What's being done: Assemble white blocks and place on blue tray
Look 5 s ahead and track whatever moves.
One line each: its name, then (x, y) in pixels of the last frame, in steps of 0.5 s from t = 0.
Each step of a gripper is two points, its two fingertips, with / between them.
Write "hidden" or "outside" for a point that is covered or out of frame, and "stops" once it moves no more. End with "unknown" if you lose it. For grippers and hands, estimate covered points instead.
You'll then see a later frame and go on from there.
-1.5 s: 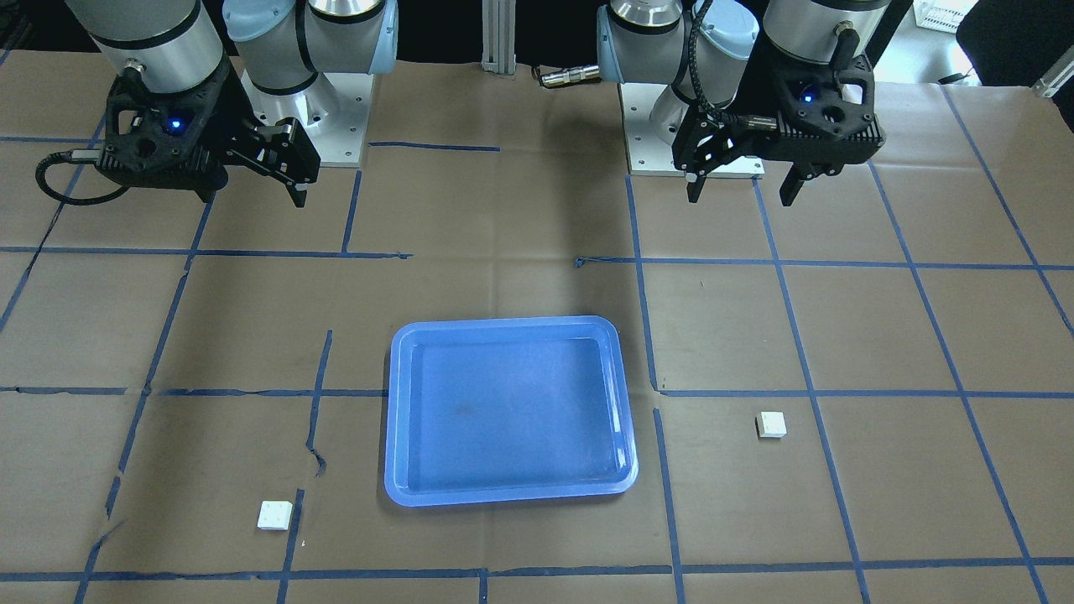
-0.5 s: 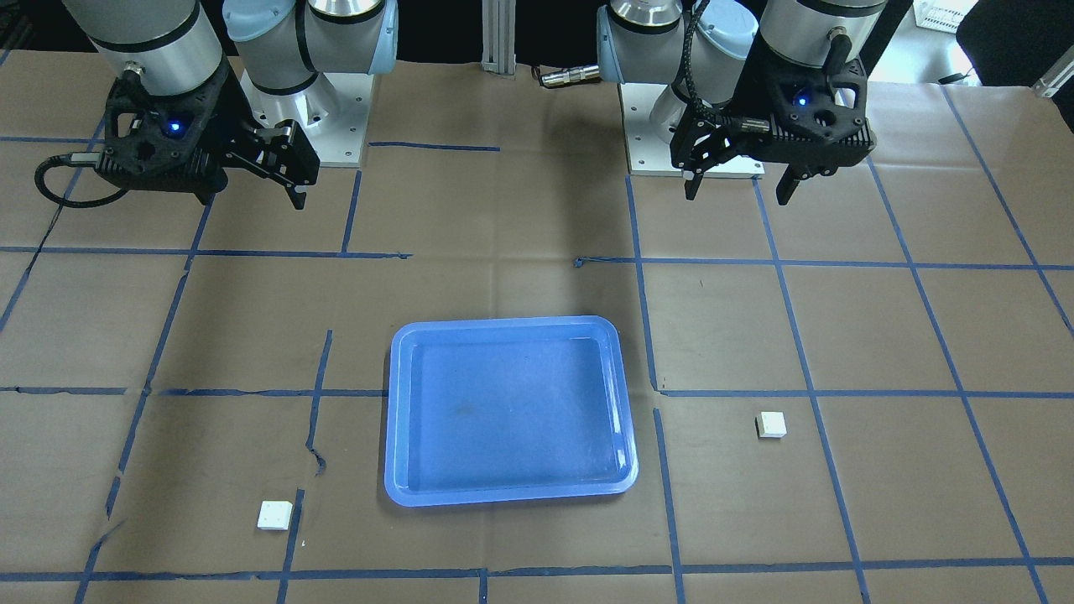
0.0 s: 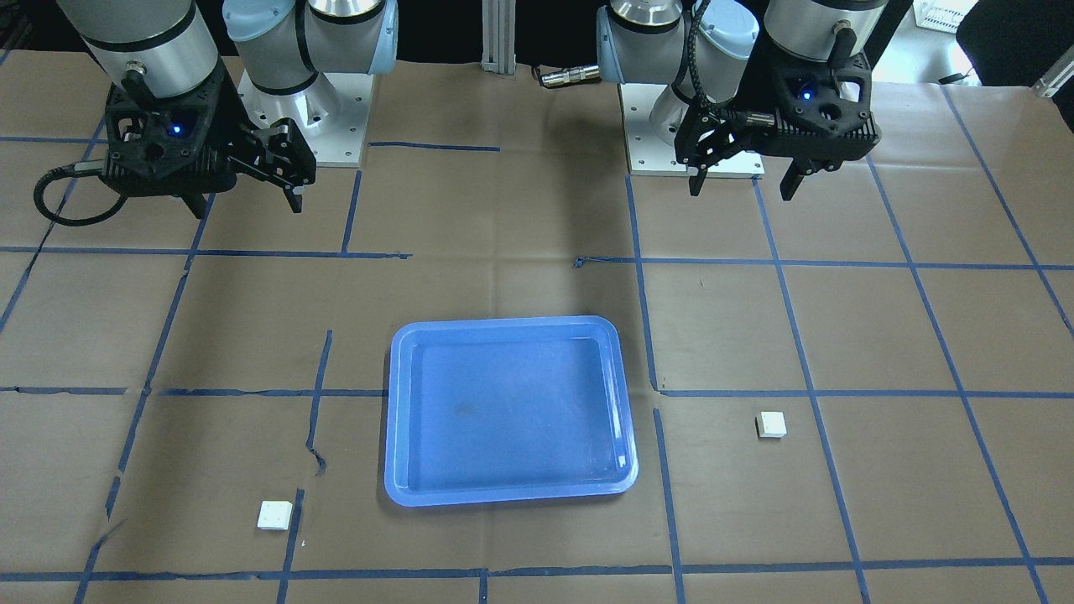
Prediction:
small white block: (770, 424) (770, 424) (770, 424) (770, 424) (770, 424) (770, 424) (756, 422) (691, 413) (626, 404) (569, 396) (553, 397)
robot's left gripper: (781, 200)/(699, 197) (795, 220)/(722, 220) (818, 277)/(751, 270) (826, 370)/(761, 365) (808, 418)/(748, 413) (792, 425)/(744, 421) (784, 426)/(761, 423) (736, 429)/(715, 417) (630, 414)/(614, 397) (571, 408)/(562, 387) (534, 411)/(532, 389)
robot's right gripper: (297, 211)/(208, 223) (277, 223)/(198, 265) (223, 259)/(172, 326) (163, 343)/(142, 423) (179, 409)/(158, 492) (231, 438)/(212, 514) (258, 455)/(246, 526) (266, 463)/(255, 532) (269, 465)/(258, 531) (274, 481)/(268, 517) (270, 492)/(266, 518)

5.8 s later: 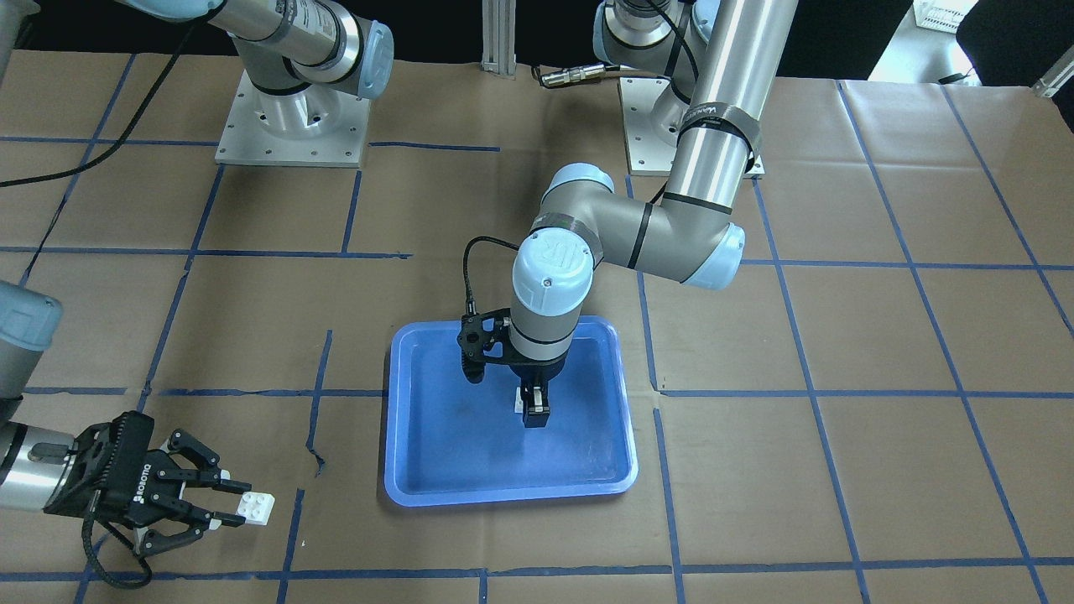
small white block: (255, 507) (253, 465) (329, 435) (405, 404) (438, 403) (468, 404) (498, 404) (506, 398) stops
robot's left gripper: (528, 416)/(525, 376) (531, 410)/(526, 359) (554, 349)/(537, 295) (600, 264)/(568, 211) (664, 240)/(608, 195) (692, 199)/(617, 171) (696, 181)/(617, 165) (698, 180)/(618, 164) (699, 179)/(619, 162) stops
robot's right gripper: (248, 492)/(243, 519) (250, 435)/(247, 461) (316, 399)/(317, 423) (409, 389)/(412, 412) (470, 386)/(472, 407) (492, 396)/(494, 418) (493, 390)/(494, 412) stops

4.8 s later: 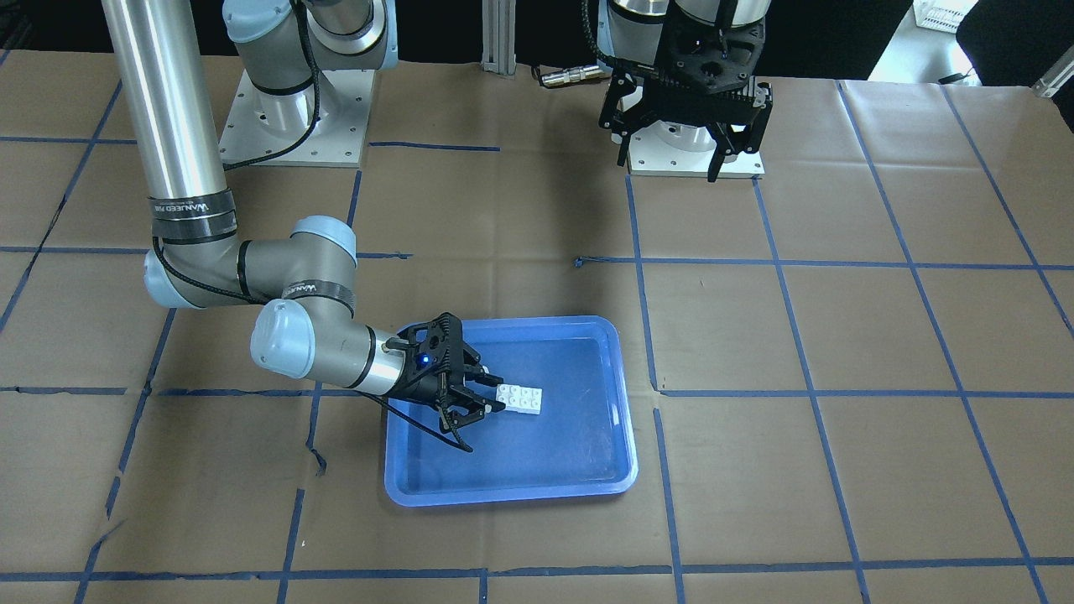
robot's left gripper: (706, 178)/(624, 163) (708, 177)/(626, 163) (709, 180)/(628, 166) (709, 178)/(628, 164) (709, 179)/(628, 164) (710, 181)/(628, 166) (732, 186)/(649, 175) (744, 192)/(661, 183) (740, 192)/(658, 182) (733, 190)/(652, 180) (760, 185)/(679, 181)
robot's right gripper: (498, 386)/(500, 407) (498, 386)/(500, 408) (498, 383)/(499, 410) (498, 383)/(500, 410) (498, 383)/(500, 409) (498, 384)/(500, 409) (498, 384)/(500, 409) (501, 383)/(503, 409) (503, 379)/(507, 419) (490, 380)/(485, 442) (447, 355)/(418, 417)

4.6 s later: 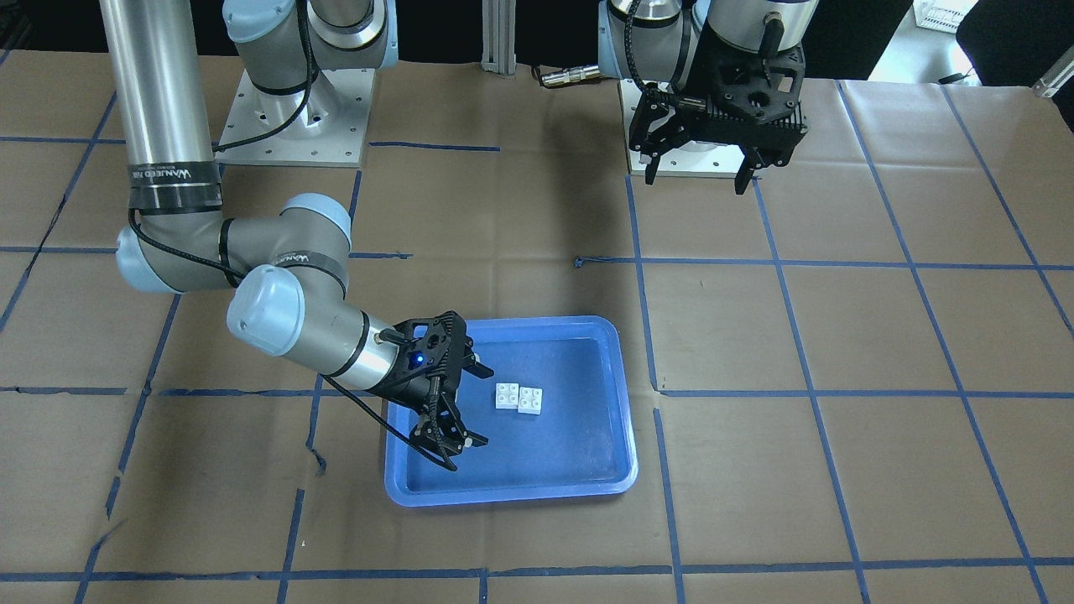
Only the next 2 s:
robot's left gripper: (736, 190)/(655, 181) (763, 184)/(682, 180) (786, 180)/(703, 182) (772, 182)/(690, 181) (766, 188)/(685, 185)
robot's right gripper: (484, 379)/(475, 442) (437, 349)/(404, 410) (375, 317)/(311, 363) (303, 251)/(218, 268) (292, 198)/(203, 200)

